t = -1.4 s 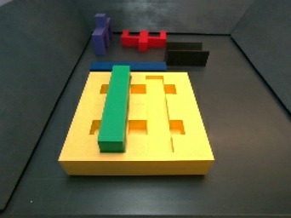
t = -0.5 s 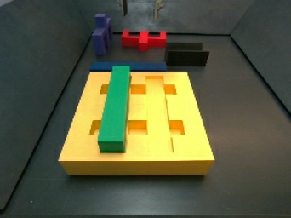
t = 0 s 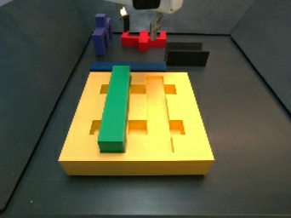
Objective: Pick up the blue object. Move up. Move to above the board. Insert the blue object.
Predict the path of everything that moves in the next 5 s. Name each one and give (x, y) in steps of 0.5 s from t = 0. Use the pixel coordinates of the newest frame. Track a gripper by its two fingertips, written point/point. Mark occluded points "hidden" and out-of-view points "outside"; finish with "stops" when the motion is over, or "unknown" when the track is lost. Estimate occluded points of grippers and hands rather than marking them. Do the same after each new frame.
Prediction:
long blue bar: (128, 69) (128, 69) (128, 69) (128, 69) (128, 69) (128, 69) (127, 68) (128, 66) (128, 65) (131, 65) (131, 43)
robot gripper: (126, 31)/(153, 40) (129, 40)/(145, 50) (132, 48)/(137, 59) (132, 55)/(131, 67) (129, 61)/(128, 72) (126, 67)/(125, 78) (123, 70)/(122, 78) (125, 70)/(124, 76) (124, 69)/(123, 75) (127, 68)/(126, 75) (128, 43)/(128, 49)

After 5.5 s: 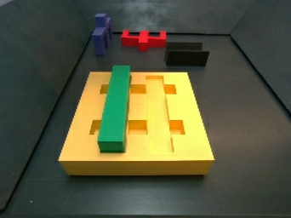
long blue bar: hidden hidden hidden hidden hidden hidden hidden hidden (163, 85) (161, 98) (159, 108)
robot gripper: outside outside outside outside outside outside outside outside (148, 83)/(176, 83) (147, 96)/(174, 95) (145, 106)/(171, 106)

